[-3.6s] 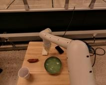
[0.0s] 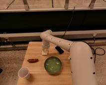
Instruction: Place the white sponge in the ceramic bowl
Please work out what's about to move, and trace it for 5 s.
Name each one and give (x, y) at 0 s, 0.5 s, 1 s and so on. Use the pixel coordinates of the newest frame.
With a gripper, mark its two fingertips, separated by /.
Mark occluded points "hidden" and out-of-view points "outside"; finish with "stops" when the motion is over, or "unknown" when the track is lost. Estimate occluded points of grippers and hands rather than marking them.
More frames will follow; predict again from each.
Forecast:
white sponge: (45, 52) (45, 52) (45, 52) (45, 52) (45, 51) (46, 50) (46, 50) (48, 50) (50, 50) (51, 51) (53, 53)
robot's right gripper: (49, 52)/(39, 51) (49, 51)/(39, 51) (49, 51)/(39, 51) (48, 51)/(41, 52) (45, 51)/(43, 51) (45, 50)/(45, 50) (46, 49)/(46, 49) (47, 49)/(47, 49) (50, 50)/(49, 50) (51, 51)/(51, 51) (53, 53)/(52, 53)

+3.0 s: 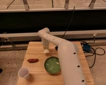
white sponge: (46, 50) (48, 50) (50, 50) (51, 51) (53, 53) (54, 55) (54, 57) (54, 57) (54, 58) stops
robot's right gripper: (46, 49)/(46, 49) (47, 49)/(47, 49) (50, 50)/(49, 50) (51, 51)/(51, 51) (53, 53)/(52, 53) (53, 54)/(52, 55) (53, 56)/(53, 56) (53, 56)/(52, 56) (53, 57)/(53, 57) (54, 57)/(52, 57) (56, 57)/(50, 58)

